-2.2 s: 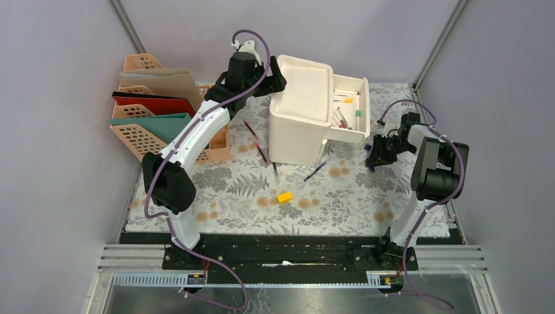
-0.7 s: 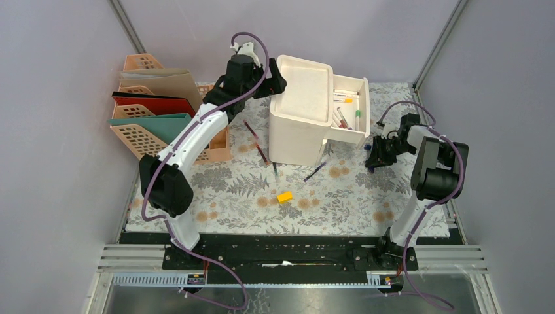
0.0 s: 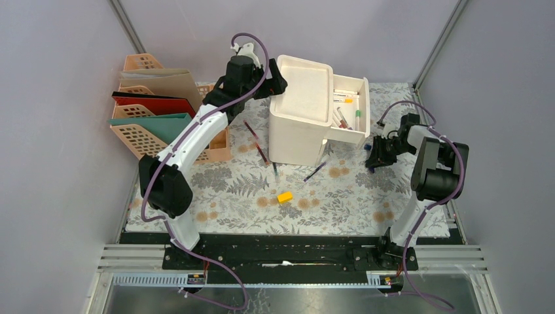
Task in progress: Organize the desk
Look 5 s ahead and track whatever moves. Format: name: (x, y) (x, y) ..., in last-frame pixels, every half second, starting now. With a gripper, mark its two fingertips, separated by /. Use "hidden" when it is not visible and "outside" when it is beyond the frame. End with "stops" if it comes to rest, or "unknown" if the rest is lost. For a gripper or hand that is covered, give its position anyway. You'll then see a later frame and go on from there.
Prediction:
cream drawer cabinet: (300, 110) (300, 110) (300, 110) (300, 110) (299, 110) (300, 109) (298, 100) (295, 92) (294, 88) (293, 88) (295, 94)
cream drawer with markers: (345, 109) (345, 109) (345, 109) (345, 109) (344, 110) (345, 110) (341, 101) (336, 91) (334, 90) (332, 91) (313, 90)
robot's left gripper: (263, 88)/(286, 83) (263, 88)/(285, 83) (261, 91)/(284, 86) (267, 80)/(288, 76) (276, 85)/(280, 85) (278, 81)/(280, 81) (281, 72)/(283, 72) (275, 61)/(278, 62) (273, 58)/(276, 58) (274, 59)/(277, 60) (278, 62)/(280, 63)
robot's right gripper: (367, 166)/(371, 166) (365, 157)/(383, 158) (365, 155)/(384, 157) (371, 134)/(390, 135) (372, 122)/(391, 124) (367, 118)/(383, 124) (366, 113)/(371, 116) (354, 98)/(358, 102) (353, 92)/(360, 94) (354, 90)/(363, 93) (332, 78)/(340, 81)

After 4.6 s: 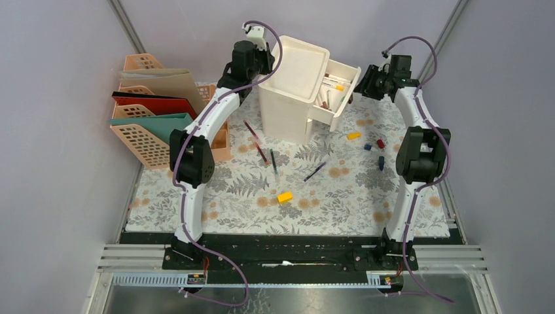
cream drawer with markers: (331, 91) (306, 90) stops
cream drawer with brown handle: hidden (310, 108) (311, 109) (311, 109) (311, 109) (311, 109) (321, 112) (332, 117) stops
robot's left gripper: (274, 59)/(276, 60) (279, 63)/(281, 63) (278, 62)/(285, 63) (271, 61)/(293, 61) (239, 82)/(261, 79) (240, 87)/(261, 83) (243, 86)/(264, 83) (250, 89)/(269, 88) (239, 91)/(260, 89) (229, 92)/(251, 87) (229, 93)/(252, 88)
robot's right gripper: (352, 90)/(360, 93) (331, 82)/(338, 85) (333, 107)/(344, 110) (337, 123)/(344, 108) (323, 115)/(330, 104) (325, 110)/(326, 109) (336, 114)/(336, 114) (347, 137)/(357, 128) (363, 143)/(377, 137) (376, 157)/(390, 158) (376, 162)/(385, 163)

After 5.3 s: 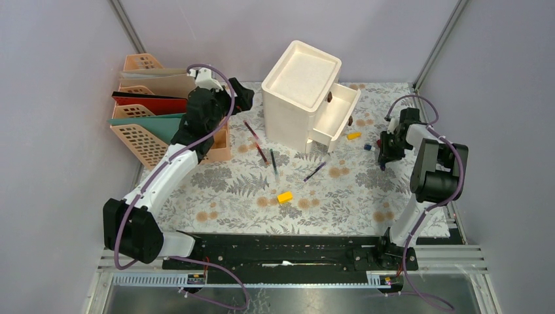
dark blue USB stick: (382, 164) (386, 169) (379, 128) (344, 107) (339, 111) (330, 125) stops
robot's left gripper: (230, 96)/(252, 91) (232, 95)/(254, 91) (239, 86)/(256, 82) (245, 85)/(258, 80) (247, 86)/(259, 81) stops
robot's right gripper: (379, 161)/(385, 161) (383, 166)/(388, 166) (374, 123)/(377, 122) (342, 101)/(345, 101) (338, 103)/(341, 104) (334, 99)/(345, 102) (343, 108)/(355, 105) (375, 124)/(389, 123) (379, 141)/(390, 140) (378, 144)/(387, 144) (377, 144)/(386, 143)

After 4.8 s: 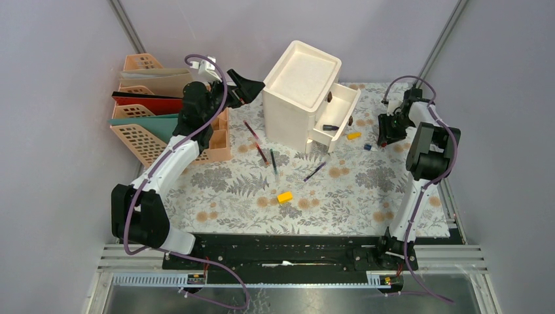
small red block: (382, 143) (382, 144) (380, 147) (365, 124) (345, 107) (338, 110) (340, 121) stops
robot's right gripper: (378, 144)/(387, 143) (376, 143)/(383, 142) (377, 146)/(380, 145) (366, 118)/(369, 118) (339, 102)/(342, 102) (330, 102)/(339, 103) (332, 110)/(342, 108) (353, 125)/(363, 123) (365, 144)/(376, 138) (366, 152)/(375, 142) (366, 152)/(373, 143)

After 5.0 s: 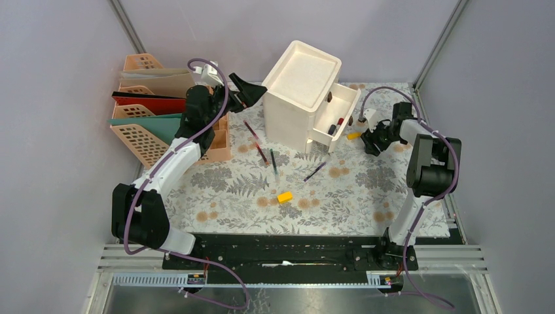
small blue block: hidden hidden hidden hidden hidden hidden hidden hidden hidden (369, 142) (355, 122)
robot's right gripper: (366, 152)/(373, 143) (365, 154)/(372, 145) (365, 155)/(372, 146) (365, 152)/(372, 143) (365, 155)/(375, 147) (365, 156)/(375, 147) (364, 157)/(376, 148) (367, 150)/(374, 146) (366, 150)/(373, 146) (369, 151)/(372, 149) (355, 114)/(358, 113)

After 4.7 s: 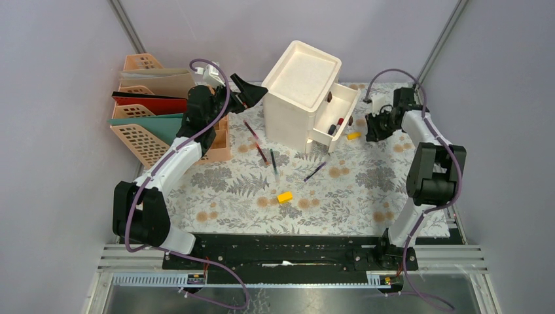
small blue block: (369, 139) (343, 108) (340, 118) (338, 126) stops
slim yellow block: (353, 135) (353, 135) (353, 135) (353, 135) (353, 135) (353, 136) (355, 136) (359, 135) (368, 127) (356, 104) (337, 103)
robot's left gripper: (252, 95)/(266, 88) (252, 96)/(266, 89) (253, 98)/(267, 91) (252, 97)/(266, 90) (252, 97)/(266, 90) (251, 97)/(266, 90) (251, 100)/(266, 92) (251, 100)/(266, 92) (250, 100)/(265, 93) (252, 100)/(267, 93) (263, 102)/(277, 95)
robot's right gripper: (367, 140)/(370, 138) (340, 108)/(343, 108) (328, 107)/(338, 110) (354, 107)/(364, 110) (361, 129)/(370, 136) (351, 130)/(359, 138) (355, 134)/(358, 137) (356, 136)/(361, 139) (364, 137)/(367, 139) (362, 99)/(365, 101) (332, 97)/(344, 102)

